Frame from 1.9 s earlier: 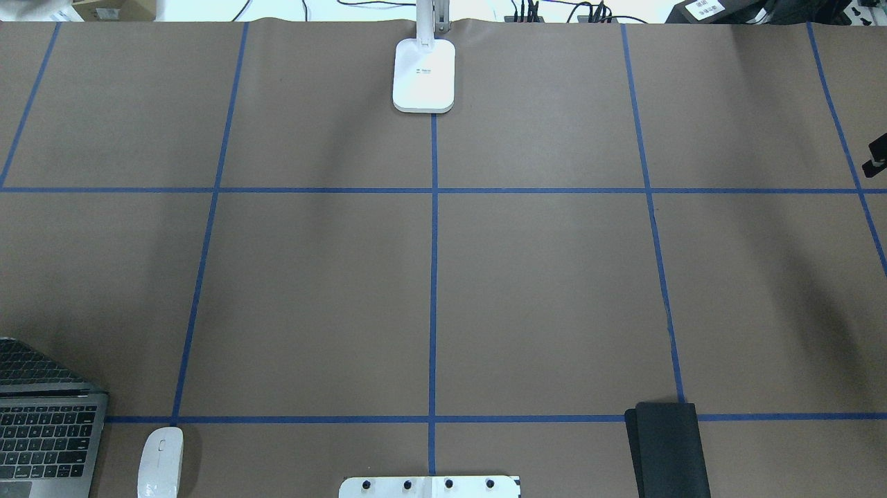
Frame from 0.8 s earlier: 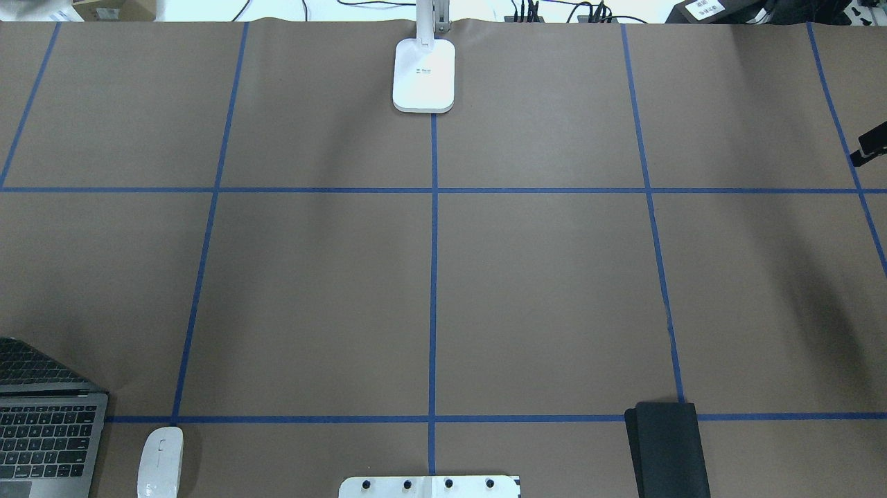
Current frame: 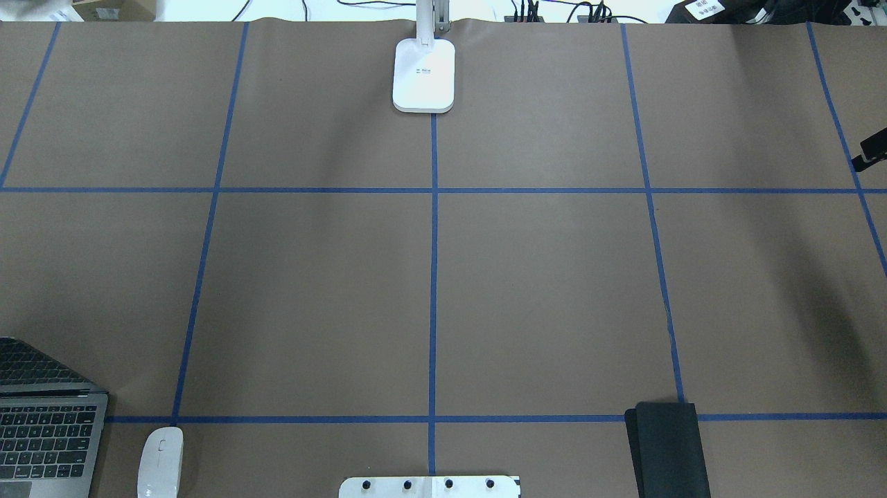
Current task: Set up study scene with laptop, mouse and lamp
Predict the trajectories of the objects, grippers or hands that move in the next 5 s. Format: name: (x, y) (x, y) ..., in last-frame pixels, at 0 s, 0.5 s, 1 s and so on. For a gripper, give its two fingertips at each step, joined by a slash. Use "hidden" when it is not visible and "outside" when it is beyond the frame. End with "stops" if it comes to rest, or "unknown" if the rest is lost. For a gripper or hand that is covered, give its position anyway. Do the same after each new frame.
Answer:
robot's left gripper: outside outside outside outside outside outside (3, 313)/outside (5, 336)/outside (12, 341)/(4, 362) (8, 346)/(6, 350) (5, 321)/(4, 325)

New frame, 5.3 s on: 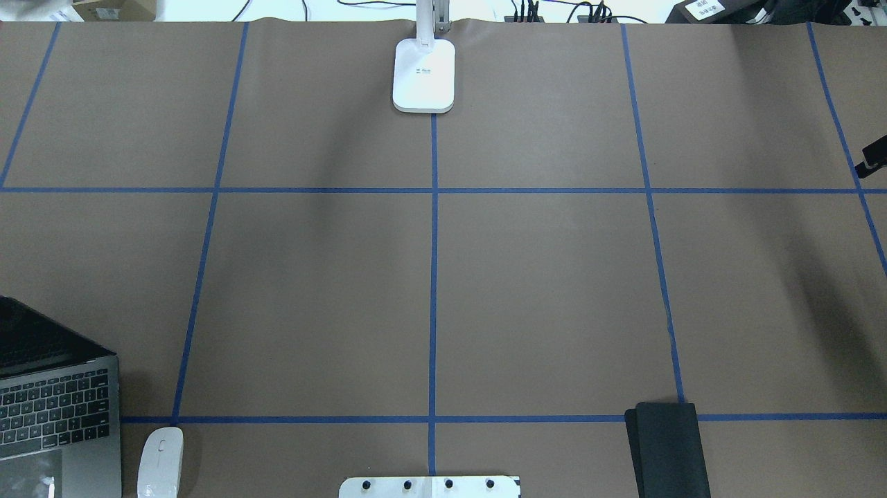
grey open laptop: (42, 405) (84, 297) (119, 253) (185, 230) (239, 228) (292, 232) (345, 236) (345, 238) (329, 239) (328, 228) (335, 225)
robot's left gripper: (29, 279)/(28, 282) (92, 197)/(91, 200) (130, 144)/(129, 147) (200, 140)/(200, 143) (261, 141)/(261, 144) (336, 129)/(337, 133) (396, 139)/(397, 142) (408, 133)/(409, 136) (381, 144)/(381, 148) (378, 143)/(378, 147) (399, 142)/(399, 146)

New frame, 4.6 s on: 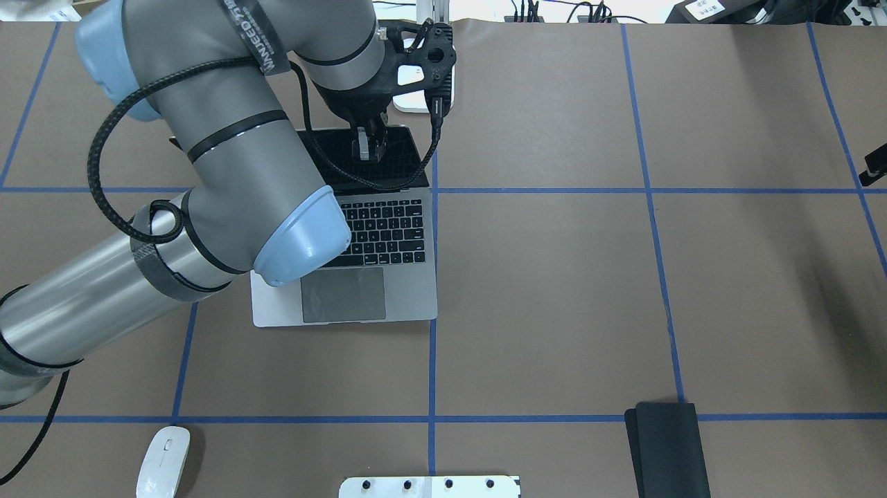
grey open laptop: (328, 225) (337, 225) (346, 226) (352, 235) (357, 243) (361, 244) (363, 225) (362, 212) (361, 201) stops
robot's left gripper: (383, 141)/(382, 144) (404, 144)/(404, 148) (410, 148)/(409, 151) (414, 155)/(414, 158) (410, 158)/(410, 161) (415, 154)/(415, 157) (416, 138)/(417, 141) (414, 123)/(414, 126) stops
robot's right gripper: (866, 182)/outside (868, 188)/outside (875, 176)/outside (881, 164)/outside stops

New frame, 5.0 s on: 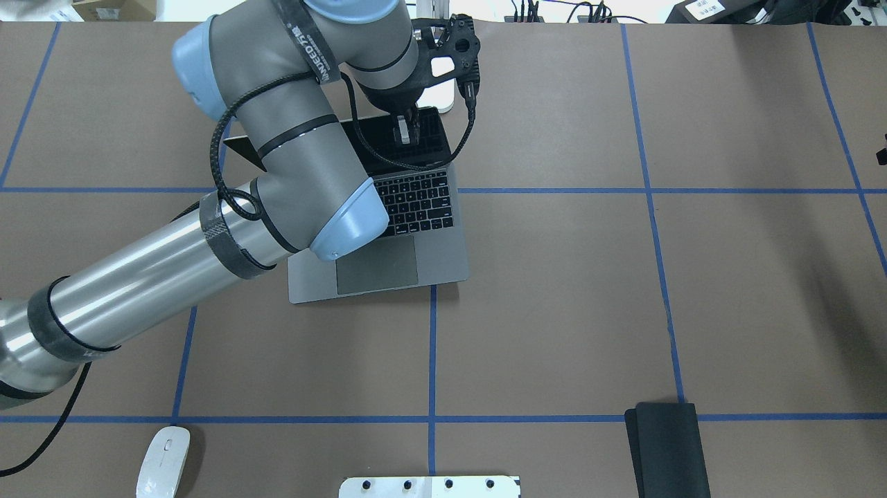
robot's left gripper: (413, 121)/(413, 124) (415, 122)/(415, 125) (414, 119)/(415, 129) (414, 110)/(417, 132) (403, 111)/(409, 136) (344, 117)/(358, 161) (203, 110)/(224, 157) (49, 107)/(82, 148) (5, 134)/(42, 165) outside/(16, 196) outside
robot's right gripper: (883, 160)/outside (882, 159)/outside (882, 159)/outside (882, 160)/outside (882, 158)/outside (877, 147)/outside (851, 143)/outside (775, 193)/(817, 189) (732, 255)/(775, 261) (745, 319)/(784, 327) (714, 368)/(754, 370)

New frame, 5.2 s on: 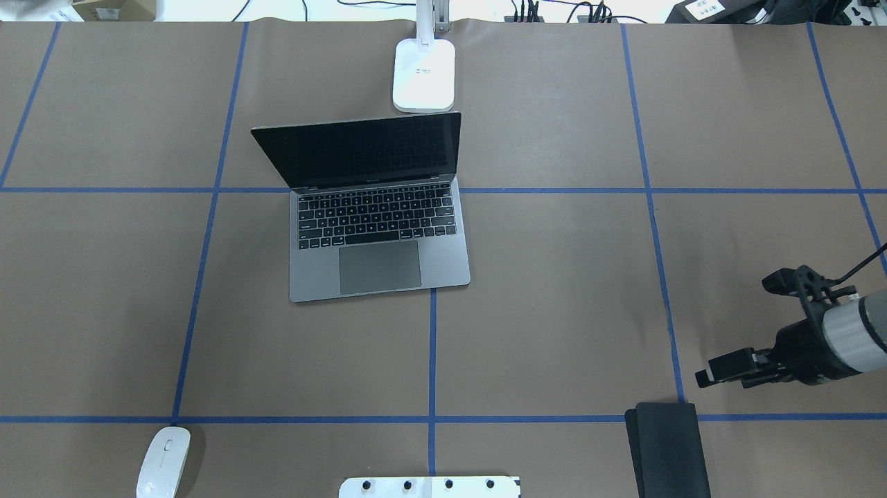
robot's right gripper: (700, 380)/(741, 380) (681, 406)/(721, 406) (680, 429)/(716, 427) (682, 437)/(714, 435) (687, 440)/(718, 438) (690, 440)/(715, 439) (696, 429)/(715, 429) (689, 424)/(709, 424) (680, 421)/(700, 421) stops

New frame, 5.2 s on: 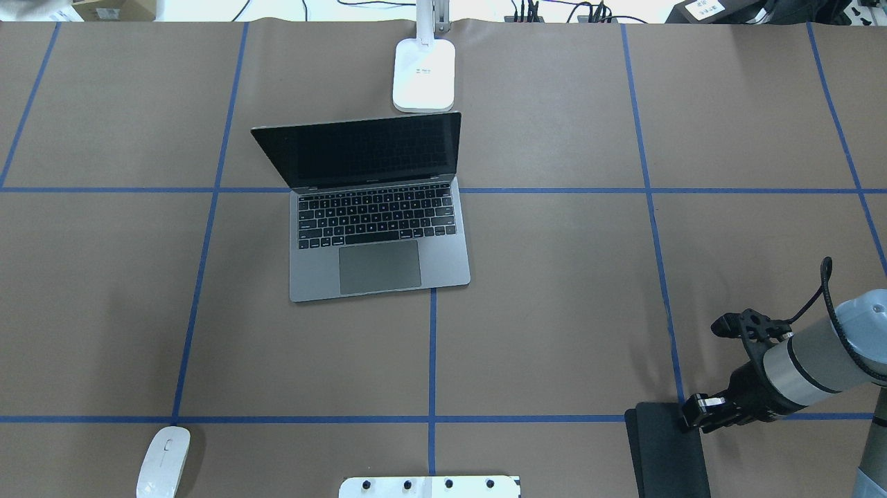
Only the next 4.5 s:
black mouse pad: (668, 454) (668, 454) (669, 446) (670, 437) (672, 411) (672, 324) (648, 260) (620, 235) (604, 242) (598, 240)
robot's right gripper: (682, 428)/(702, 427) (682, 428)/(700, 428) (687, 429)/(695, 428) (691, 423)/(693, 423) (695, 381)/(696, 381) (697, 287)/(698, 287) (661, 212)/(663, 213) (638, 186)/(640, 187) (611, 199)/(613, 199) (605, 196)/(607, 196)

